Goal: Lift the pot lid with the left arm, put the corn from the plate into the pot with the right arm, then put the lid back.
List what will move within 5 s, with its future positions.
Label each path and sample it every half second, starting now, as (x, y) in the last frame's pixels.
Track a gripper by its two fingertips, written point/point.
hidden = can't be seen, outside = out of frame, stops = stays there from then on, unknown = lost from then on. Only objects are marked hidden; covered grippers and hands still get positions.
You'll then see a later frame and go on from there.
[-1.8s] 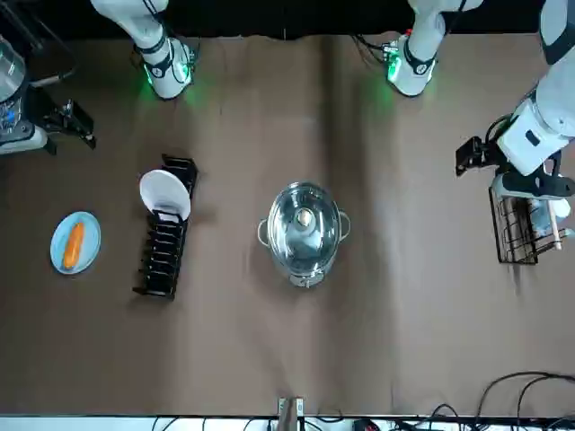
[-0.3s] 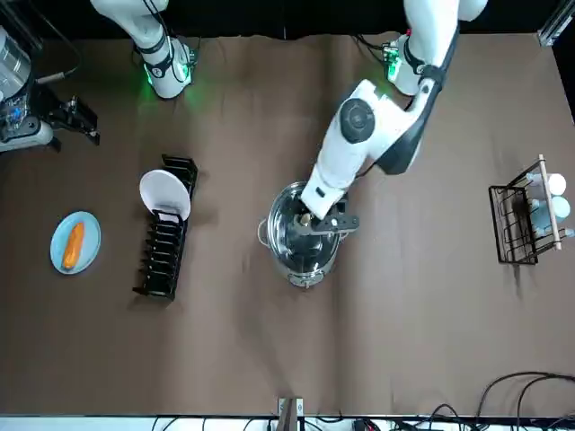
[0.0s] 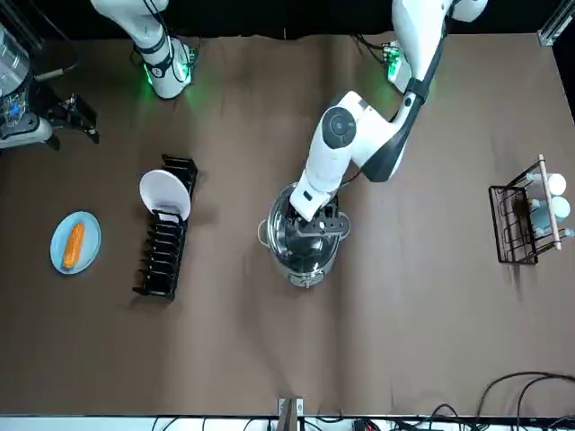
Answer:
glass pot lid: (304, 228) (304, 228) (304, 228) (304, 228) (307, 233) (331, 244) (399, 228) (436, 215) stops
left gripper: (97, 142)/(57, 149) (93, 146)/(53, 155) (91, 148)/(50, 156) (92, 146)/(52, 154) (97, 140)/(57, 149) (88, 139)/(48, 148) (70, 180)/(30, 184) (66, 217)/(28, 218) (75, 237)/(42, 236) (80, 244)/(53, 242) (79, 249)/(61, 246)
right gripper: (289, 216)/(322, 223) (289, 216)/(319, 222) (294, 216)/(314, 220) (297, 215)/(312, 219) (300, 220)/(314, 224) (324, 230)/(339, 234) (396, 219)/(411, 224) (435, 208)/(451, 213) stops

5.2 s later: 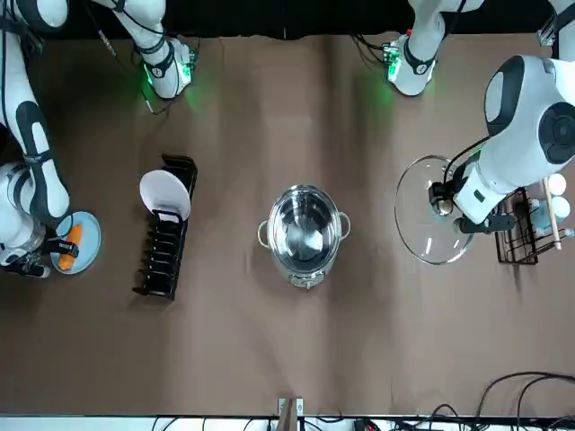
glass pot lid: (435, 210) (434, 216) (429, 218) (429, 218) (425, 218) (422, 217) (411, 218) (401, 225) (394, 229) (388, 233) (375, 239)
orange corn cob: (71, 247) (72, 249) (126, 238) (201, 216) (266, 217) (305, 219) (308, 223) (306, 229) stops
left gripper: (77, 251)/(64, 248) (80, 254)/(65, 250) (135, 243)/(118, 240) (211, 221)/(194, 217) (275, 220)/(259, 216) (314, 221)/(297, 217) (317, 224)/(301, 221) (316, 228)/(298, 224) (320, 229)/(293, 223) (319, 226)/(287, 219) (297, 219)/(264, 214)
right gripper: (435, 204)/(451, 209) (435, 209)/(451, 214) (429, 211)/(445, 216) (429, 211)/(445, 216) (425, 210)/(442, 216) (422, 210)/(438, 215) (409, 211)/(425, 216) (398, 215)/(414, 221) (391, 218)/(408, 224) (384, 221)/(400, 226) (369, 226)/(385, 231)

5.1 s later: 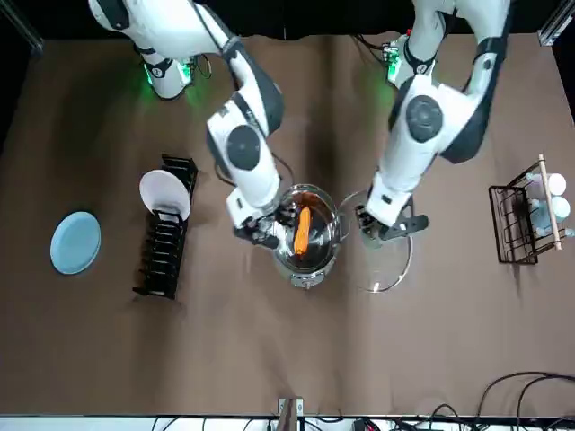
glass pot lid: (374, 240) (330, 240) (308, 233) (305, 232) stops
left gripper: (294, 218)/(261, 213) (228, 216)/(189, 213) (155, 203)/(111, 206) (137, 169)/(96, 174) (121, 141)/(81, 147) (116, 144)/(75, 149) (111, 147)/(69, 151) (103, 148)/(63, 150) (106, 152)/(67, 154) (103, 147)/(65, 148) (96, 145)/(57, 144)
right gripper: (367, 226)/(383, 232) (321, 227)/(337, 232) (301, 221)/(316, 225) (299, 219)/(314, 223) (296, 217)/(312, 222) (296, 217)/(313, 222) (295, 217)/(314, 222) (290, 216)/(320, 222) (307, 220)/(341, 228) (375, 202)/(412, 210) (416, 184)/(453, 191)

